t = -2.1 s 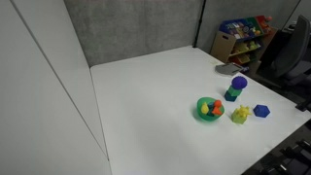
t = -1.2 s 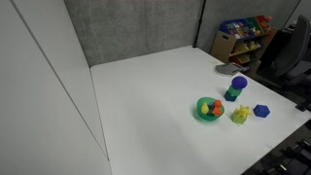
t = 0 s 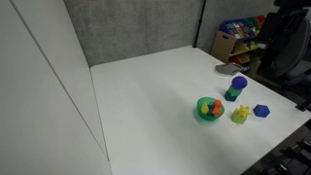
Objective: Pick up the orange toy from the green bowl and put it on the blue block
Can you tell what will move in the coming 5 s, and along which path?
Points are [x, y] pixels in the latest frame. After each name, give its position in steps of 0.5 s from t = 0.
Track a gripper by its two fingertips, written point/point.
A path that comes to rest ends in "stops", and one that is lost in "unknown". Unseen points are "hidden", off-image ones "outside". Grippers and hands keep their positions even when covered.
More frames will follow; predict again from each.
orange toy: [217, 108] [217, 108] [217, 108] [217, 108] [217, 108] [217, 108] [217, 108] [215, 104] [220, 91] [233, 86] [251, 87]
gripper: [278, 51]/[262, 57] [264, 62]/[248, 67] [251, 77]/[236, 81] [241, 86]/[226, 90] [233, 92]/[219, 96] [229, 101]/[214, 105] [223, 104]/[214, 106] [219, 101]/[214, 102] [223, 88]/[217, 89] [235, 81]/[228, 81] [254, 84]/[247, 84]

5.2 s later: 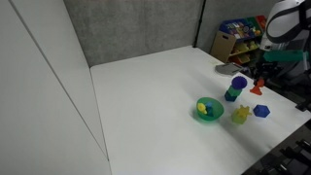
orange toy: [258, 87] [273, 89] [283, 91] [280, 95] [277, 96] [273, 97] [269, 97] [267, 98] [267, 98] [266, 100] [266, 102]
gripper: [263, 85]/[256, 85] [283, 88]/[275, 88] [290, 89]/[282, 89] [286, 92]/[278, 92] [283, 93]/[275, 94] [279, 94]/[272, 95] [273, 95]/[266, 96] [272, 95]/[265, 96] [272, 95]/[265, 96] [271, 96]/[264, 97] [270, 99]/[263, 100]

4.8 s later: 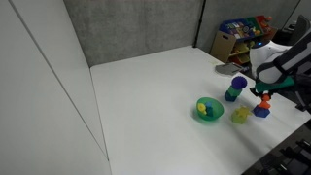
gripper: [270, 98]/[263, 99] [272, 98]/[265, 100] [274, 99]/[267, 100] [272, 99]/[265, 100] [273, 99]/[264, 101] [279, 100]/[260, 103] [281, 98]/[261, 101] [277, 93]/[259, 98] [265, 87]/[248, 91] [258, 80]/[241, 84] [268, 67]/[251, 72]

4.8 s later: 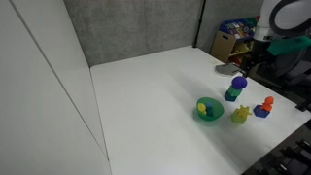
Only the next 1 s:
gripper: [263, 73]/[246, 77] [276, 60]/[259, 65] [294, 50]/[276, 54]

